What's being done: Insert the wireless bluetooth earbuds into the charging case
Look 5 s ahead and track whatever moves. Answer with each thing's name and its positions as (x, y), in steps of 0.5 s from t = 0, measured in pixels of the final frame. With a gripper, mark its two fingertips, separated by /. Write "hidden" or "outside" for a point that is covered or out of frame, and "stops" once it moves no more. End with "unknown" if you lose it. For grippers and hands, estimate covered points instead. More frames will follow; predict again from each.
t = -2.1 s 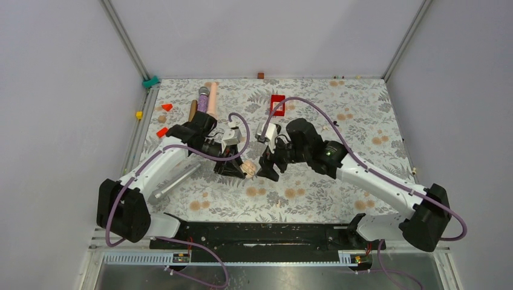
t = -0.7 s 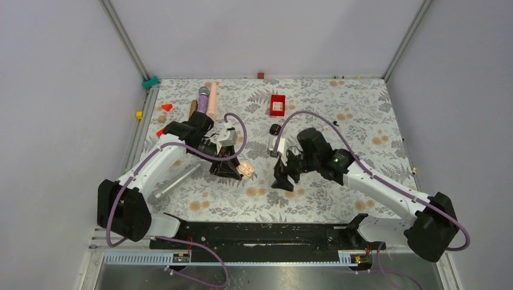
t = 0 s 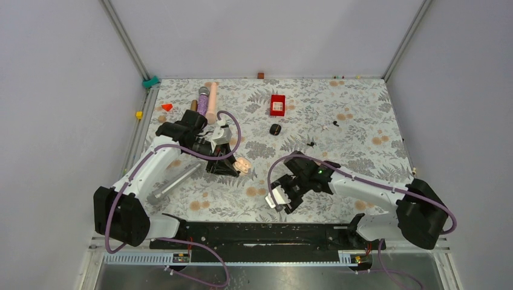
robot's right gripper: (283, 205)/(274, 191) (283, 209)/(274, 199) (280, 210)/(275, 197) (279, 209)/(276, 201) (279, 201)/(278, 198) (290, 189)/(288, 186) (290, 185)/(286, 183) (287, 181)/(283, 173) (285, 181)/(288, 173) (284, 187)/(288, 180) (289, 184)/(293, 176)

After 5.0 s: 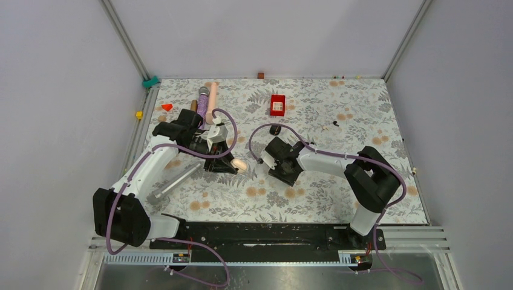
pink charging case: (239, 164) (239, 164) (242, 166) (249, 163) stops
robot's left gripper: (239, 166)/(238, 171) (239, 166)/(238, 171) (242, 168)/(241, 172) (249, 166)/(249, 170) (249, 168)/(249, 172) stops
robot's right gripper: (290, 183)/(293, 175) (295, 167)/(300, 159) (281, 159)/(286, 143) (255, 169)/(258, 155) (250, 167)/(255, 155) (257, 156)/(264, 141) (268, 148)/(281, 130) (280, 171)/(291, 164) (282, 178)/(291, 174) stops

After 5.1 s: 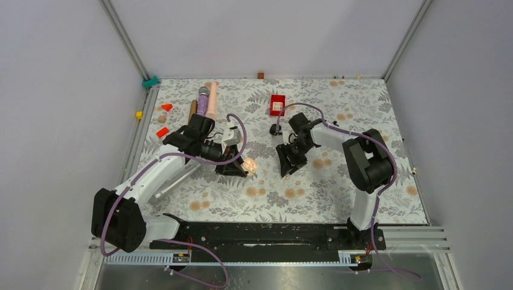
pink charging case: (249, 166) (249, 166) (249, 165) (250, 162) (253, 158) (255, 156) (252, 166) (251, 172) (252, 174) (255, 162) (254, 154)
pink earbud: (285, 177) (286, 177) (287, 174) (288, 166) hidden hidden hidden hidden hidden hidden hidden
robot's left gripper: (248, 170)/(248, 175) (248, 170)/(247, 175) (248, 170)/(247, 175) (249, 167)/(248, 171) (252, 159)/(253, 163) (253, 160)/(254, 164) (251, 171)/(251, 175) (248, 184)/(246, 189) (252, 176)/(250, 181) (255, 165)/(255, 170) (253, 159)/(254, 163)
robot's right gripper: (282, 176)/(290, 173) (283, 177)/(289, 175) (285, 178)/(288, 177) (286, 165)/(289, 163) (286, 142)/(289, 139) (273, 151)/(275, 147) (275, 153)/(277, 149) (284, 160)/(286, 156) (279, 162)/(282, 158) (271, 160)/(274, 156) (266, 155)/(268, 151)

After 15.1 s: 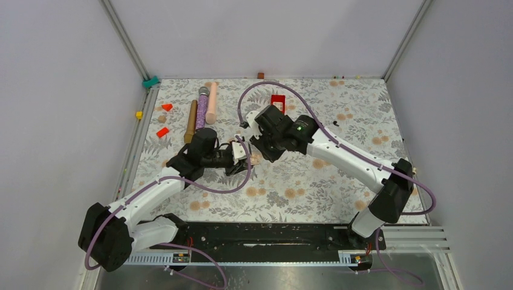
pink charging case: (254, 159) (254, 159) (254, 159) (255, 159) (255, 159) (255, 160) (254, 161) (253, 161) (253, 158) (250, 152) (245, 147)
robot's left gripper: (252, 161)/(253, 166) (253, 162)/(254, 167) (252, 162)/(253, 167) (252, 163)/(253, 168) (252, 164)/(253, 169) (252, 164)/(253, 169) (251, 166)/(253, 170) (251, 165)/(253, 170) (253, 162)/(254, 167) (250, 155)/(251, 160) (238, 150)/(240, 155)
robot's right gripper: (265, 157)/(268, 154) (264, 159)/(267, 155) (262, 160)/(265, 156) (262, 160)/(264, 157) (261, 161)/(264, 157) (260, 162)/(263, 158) (260, 163)/(262, 160) (257, 164)/(262, 159) (256, 163)/(262, 157) (276, 152)/(286, 142) (287, 186)/(287, 170)

